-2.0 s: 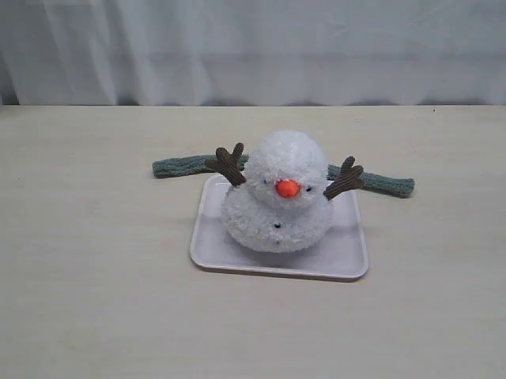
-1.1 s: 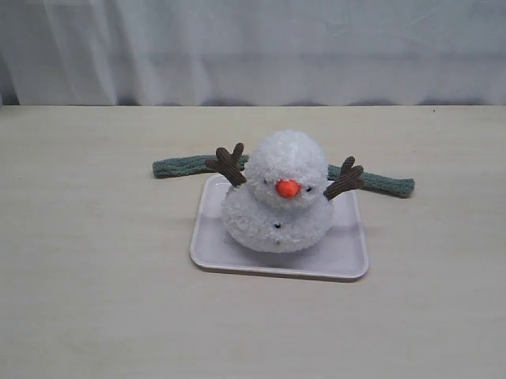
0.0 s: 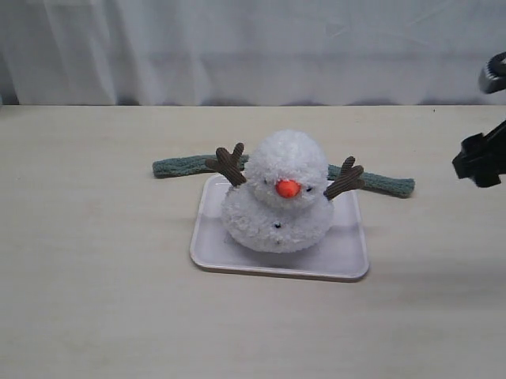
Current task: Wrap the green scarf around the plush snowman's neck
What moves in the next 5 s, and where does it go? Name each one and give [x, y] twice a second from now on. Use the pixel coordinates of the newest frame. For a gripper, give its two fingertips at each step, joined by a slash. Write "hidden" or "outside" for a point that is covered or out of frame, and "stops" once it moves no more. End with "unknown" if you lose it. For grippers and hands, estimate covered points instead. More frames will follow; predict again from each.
green scarf: [283, 171] [283, 171] [283, 171] [283, 169] [286, 141] [289, 111] [284, 74] [267, 86] [240, 176] [206, 156] [253, 158]
robot's right gripper: [458, 167]/outside [405, 185]/[438, 153] [391, 191]/[417, 157] [395, 186]/[405, 169] [416, 174]/[418, 172] [383, 79]/[385, 76] outside outside outside outside outside

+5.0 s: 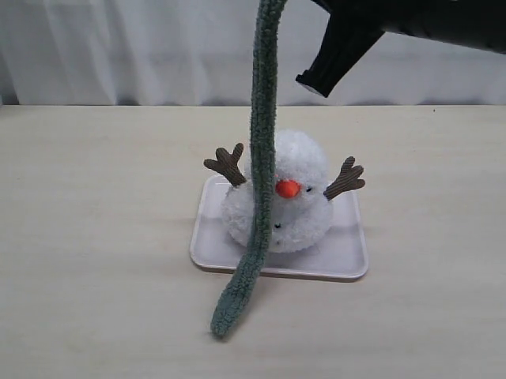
green scarf: [257, 158] [233, 152] [242, 158] [246, 172] [249, 190] [255, 194] [257, 197] [258, 201] stops
robot's right gripper: outside outside outside [306, 49]/[308, 46] [325, 113]/[327, 110] [363, 151]/[364, 148] [352, 197]/[355, 194] [346, 227]/[348, 225] [342, 249]/[344, 247] [348, 276]/[350, 274] [332, 259]/[362, 229]

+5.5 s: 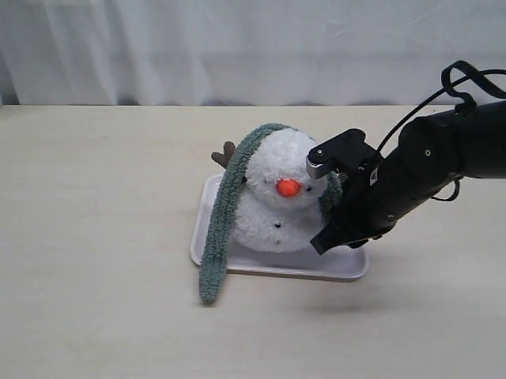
green scarf: [258, 201] [266, 207] [274, 213] [281, 218] [284, 218] [288, 217] stops
robot's left gripper: outside outside outside outside outside outside outside outside outside outside [155, 182]/[155, 183]
robot's right gripper: [330, 241]/[350, 226] [345, 241]/[348, 239] [364, 286]/[366, 284] [365, 297]/[367, 295] [346, 294]/[376, 266] [348, 259]/[382, 228] [315, 122]/[317, 121] [303, 137]/[305, 136] stops

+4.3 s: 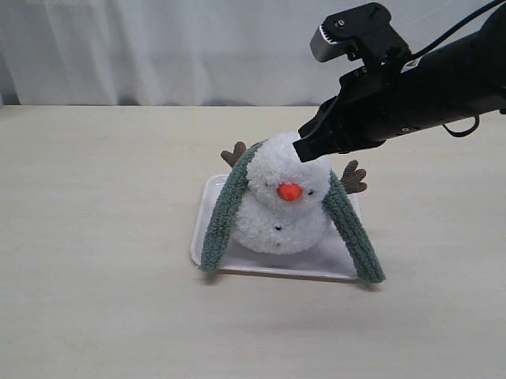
green scarf: [290, 217] [290, 217] [290, 217] [290, 217] [290, 217] [292, 218] [295, 219] [297, 221] stops
robot's left gripper: outside [100, 143]/[100, 143] [203, 169]/[220, 203] [209, 185]/[228, 220] [222, 189]/[241, 222] [212, 187]/[234, 215] [234, 214]/[240, 225] [251, 225]/[251, 225] [262, 234]/[262, 235] [257, 235]/[257, 236] [257, 237]/[257, 238]
robot's right gripper: [301, 137]/[304, 135] [301, 139]/[304, 137] [297, 158]/[299, 156] [293, 114]/[296, 112] [291, 126]/[294, 125] [291, 126]/[294, 125] [291, 128]/[293, 127] [288, 141]/[291, 139] [287, 150]/[289, 148] [314, 144]/[345, 121] [338, 234]/[370, 207]

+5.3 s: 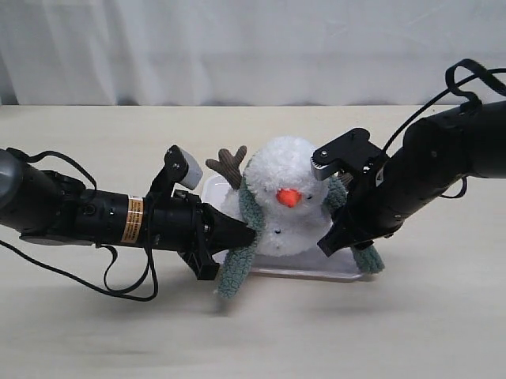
green scarf: [299, 223] [289, 226] [278, 231] [275, 233] [280, 234] [287, 232] [291, 231] stops
white plush snowman: [281, 201] [281, 202] [277, 207] [275, 210] [276, 209] [278, 206] [279, 202] stops
robot's left gripper: [257, 236]/[257, 237] [262, 234]/[262, 235] [279, 244]/[280, 244] [273, 243]/[280, 255] [267, 256]/[277, 276] [262, 254]/[277, 289] [249, 253]/[264, 290] [226, 228]/[243, 254] [174, 197]/[174, 197] [96, 91]/[96, 91] outside
robot's right gripper: [335, 242]/[359, 223] [324, 249]/[326, 248] [287, 252]/[289, 250] [264, 273]/[287, 259] [276, 285]/[302, 268] [289, 301]/[324, 279] [330, 288]/[369, 262] [351, 223]/[361, 216] [369, 160]/[372, 158] [486, 88]/[491, 85] outside

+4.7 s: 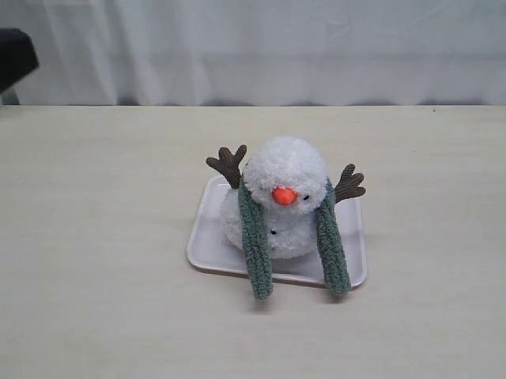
green scarf: [293, 231] [293, 231] [293, 231] [293, 231] [293, 231] [293, 231] [293, 231] [289, 231] [289, 231] [289, 231] [314, 238]
white plush snowman: [279, 201] [279, 201] [279, 201] [279, 201] [279, 201] [279, 201] [279, 201] [276, 201] [276, 201] [276, 201] [299, 208]
white tray: [277, 232] [277, 232] [277, 232] [277, 232] [277, 232] [277, 232] [277, 232] [274, 232] [274, 232] [274, 232] [294, 238]
robot's left gripper: [20, 37]/[20, 37] outside outside [104, 110]/[104, 110] [185, 211]/[185, 211] [228, 262]/[228, 262] [198, 227]/[198, 227] [210, 241]/[210, 241] [221, 251]/[221, 251] [229, 253]/[229, 253] [238, 197]/[238, 197]

